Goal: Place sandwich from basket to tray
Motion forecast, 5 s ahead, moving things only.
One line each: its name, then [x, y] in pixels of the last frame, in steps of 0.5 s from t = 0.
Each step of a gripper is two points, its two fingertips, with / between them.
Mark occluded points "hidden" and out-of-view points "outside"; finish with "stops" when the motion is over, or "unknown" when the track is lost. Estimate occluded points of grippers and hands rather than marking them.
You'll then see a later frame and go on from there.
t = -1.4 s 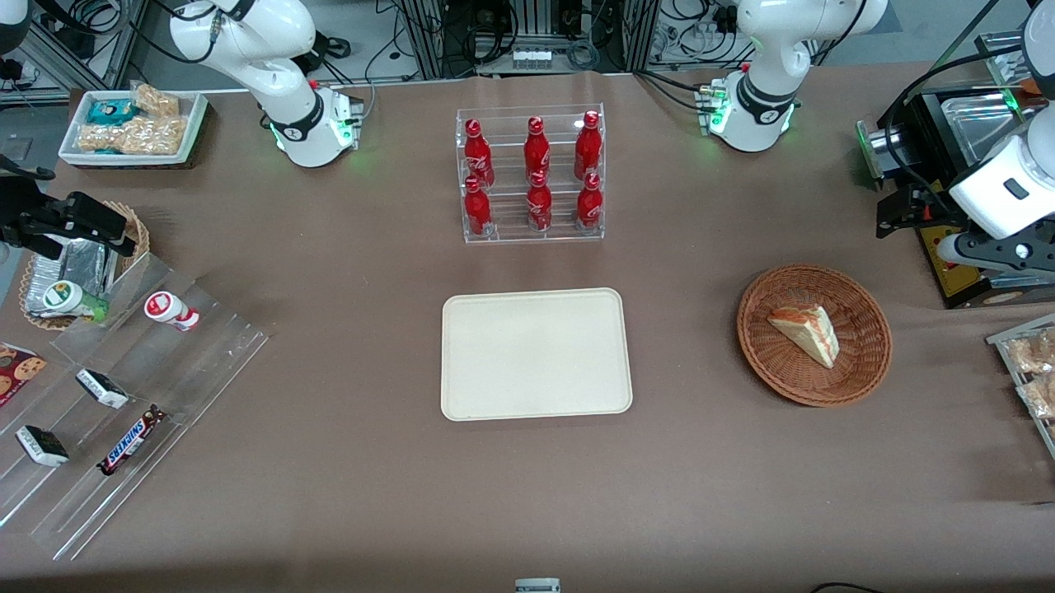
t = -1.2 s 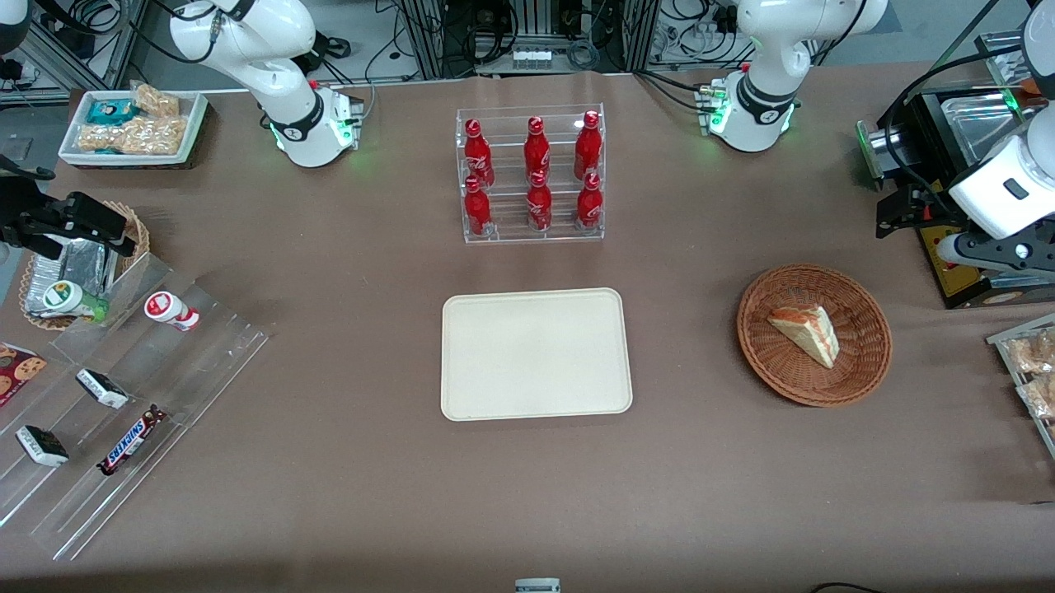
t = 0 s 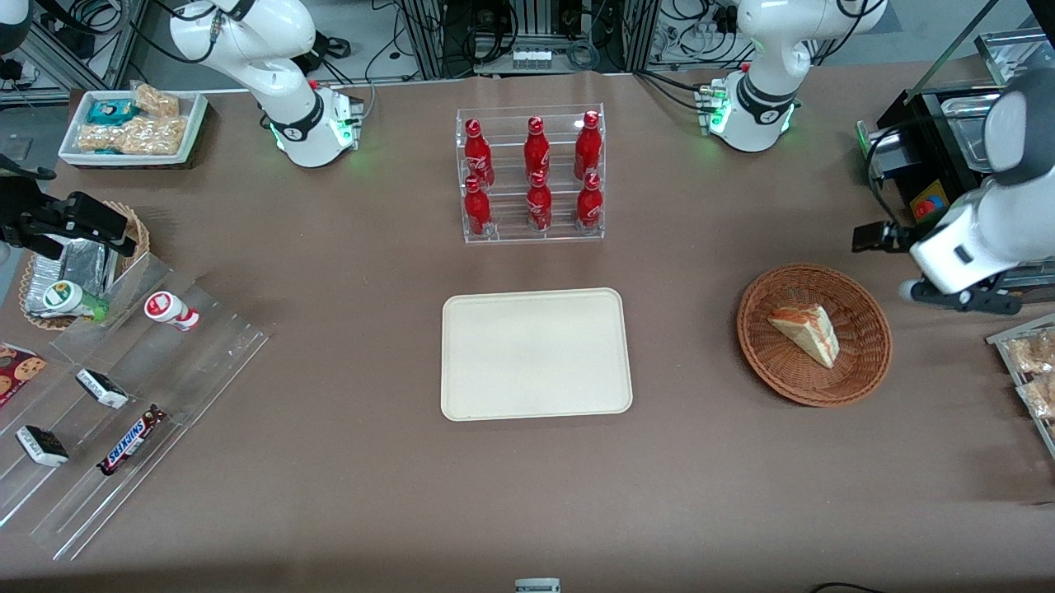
triangular sandwich: [806, 333] [806, 333] [806, 333] [806, 333] [806, 333] [806, 334] [719, 339] [630, 344] [541, 349] [531, 350] [531, 351]
gripper: [856, 247]/[915, 256] [830, 298]/[879, 299] [824, 337]/[858, 306] [822, 345]/[838, 303] [804, 342]/[812, 306] [809, 330]/[812, 318] [734, 335]/[737, 328] [606, 326]/[611, 322] [537, 325]/[544, 324] [526, 327]/[532, 325] [529, 331]/[539, 328]

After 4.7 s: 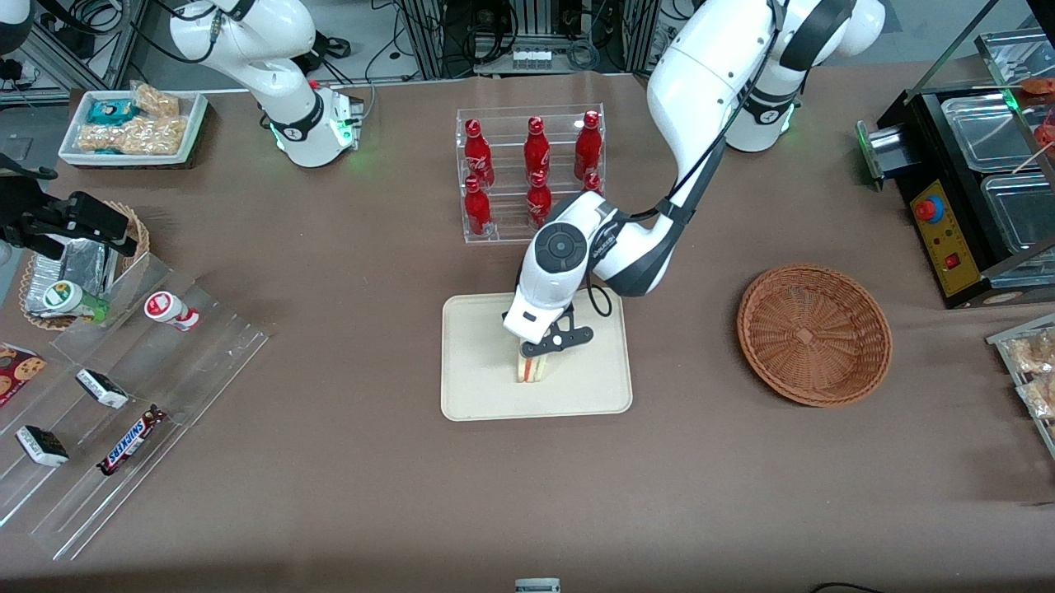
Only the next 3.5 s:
gripper: [529, 328]/[535, 327] [517, 339]/[543, 333] [541, 333]/[589, 317] [668, 355]/[718, 340] [796, 308]/[852, 302] [853, 269]/[912, 260] [866, 267]/[926, 257] [908, 265]/[968, 250]

